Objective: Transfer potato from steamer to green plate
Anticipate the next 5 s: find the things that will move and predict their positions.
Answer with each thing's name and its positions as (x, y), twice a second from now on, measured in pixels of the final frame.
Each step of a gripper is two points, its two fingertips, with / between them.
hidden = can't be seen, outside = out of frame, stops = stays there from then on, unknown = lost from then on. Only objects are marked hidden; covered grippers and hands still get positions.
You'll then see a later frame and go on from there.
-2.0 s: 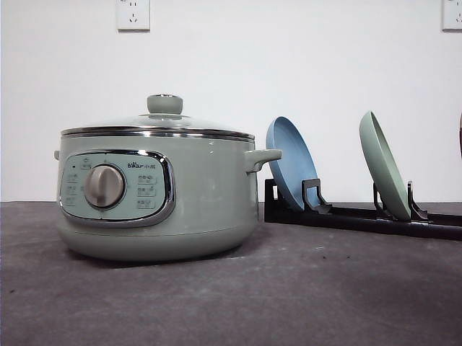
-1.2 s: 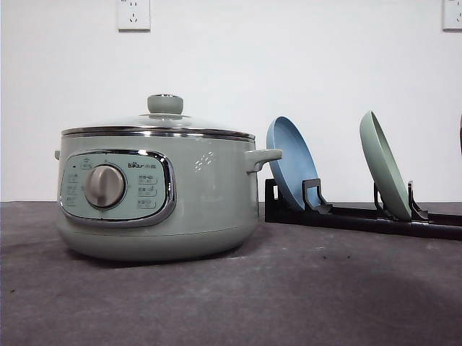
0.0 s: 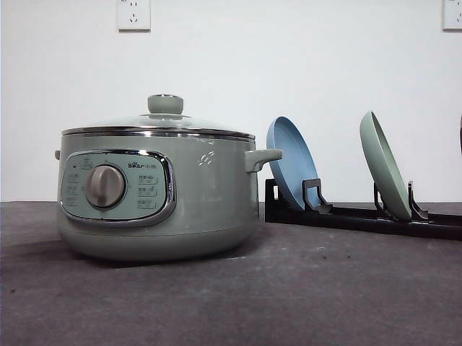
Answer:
green plate: (385, 166) (385, 166) (385, 166) (385, 166) (385, 166) (385, 163) (384, 157) (383, 151) (392, 70) (411, 29) (430, 89)
right gripper: outside outside outside (349, 0)/(406, 43) (340, 67)/(393, 92) (342, 97)/(381, 114) (349, 102)/(374, 110) (356, 107)/(367, 106) outside outside outside

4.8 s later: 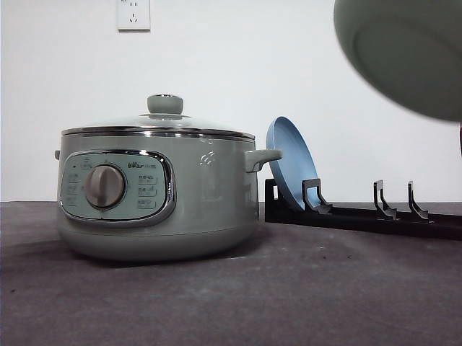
green plate: (430, 43) (430, 181) (418, 263) (413, 286) stops
left gripper: outside outside outside outside outside outside outside (91, 40)/(139, 12) (132, 88)/(186, 70) (144, 106)/(192, 94) (150, 113)/(185, 106)
right gripper: outside (380, 203)/(403, 182) (363, 285)/(382, 258) (348, 322)/(390, 270) (356, 177)/(412, 165) (365, 40)/(430, 71) outside outside outside outside outside

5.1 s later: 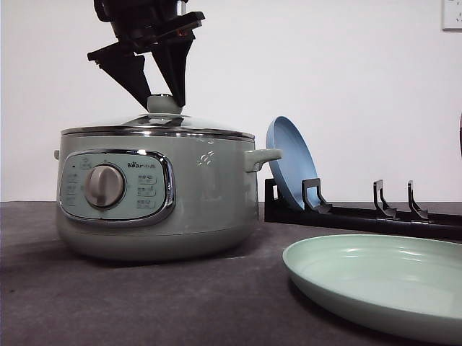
glass steamer lid: (159, 123) (159, 121) (158, 89) (129, 87) (39, 93) (7, 95) (2, 95) stops
left gripper: (152, 112)/(182, 107) (151, 109)/(182, 104) (150, 72)/(181, 66) (123, 68)/(153, 64) (32, 74)/(64, 73) (4, 76)/(31, 75) (0, 76)/(26, 76) stops
right gripper: outside outside outside outside outside (310, 0)/(356, 14) (215, 22)/(262, 59) (144, 97)/(193, 119) (142, 168)/(192, 181) (152, 189)/(184, 192) (177, 122)/(201, 116)

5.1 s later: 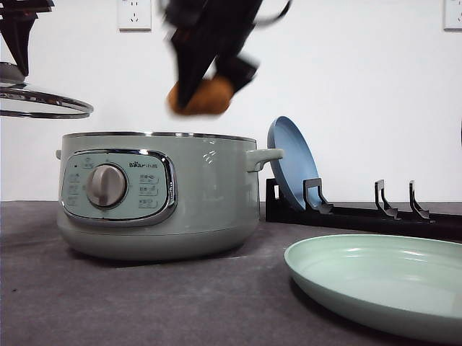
glass steamer lid: (2, 95) (2, 95) (2, 95) (2, 95) (2, 95) (2, 95) (2, 96) (15, 96) (68, 94) (135, 90) (158, 95)
orange-brown potato: (201, 97) hidden (430, 22) (421, 218) (414, 261) stops
left gripper: (0, 76)/(26, 76) (0, 76)/(26, 76) (0, 76)/(27, 76) (0, 76)/(27, 76) (0, 76)/(27, 76) (0, 76)/(27, 76) (0, 76)/(27, 76) (11, 76)/(40, 76) (63, 73)/(94, 72) (129, 70)/(160, 66) (150, 74)/(183, 70)
right gripper: (180, 110)/(204, 102) outside (409, 34)/(440, 18) (386, 236)/(422, 215) (380, 278)/(414, 254) (362, 111)/(427, 131) (367, 0)/(442, 38) outside outside outside outside

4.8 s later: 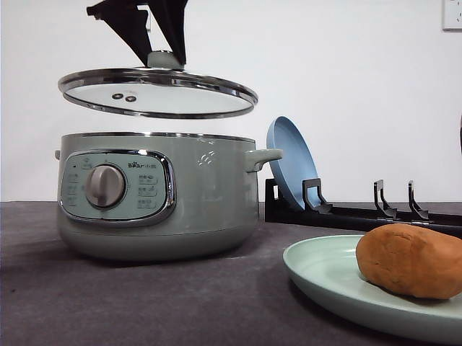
glass steamer lid: (159, 89) (157, 103) (154, 104) (157, 118) (158, 120) (160, 122) stops
left gripper: (150, 69)/(183, 64) (150, 82)/(183, 79) (148, 83)/(180, 79) (152, 103)/(183, 100) (152, 105)/(183, 102) (152, 108)/(183, 105) (152, 111)/(182, 106) (152, 112)/(182, 107) outside outside outside

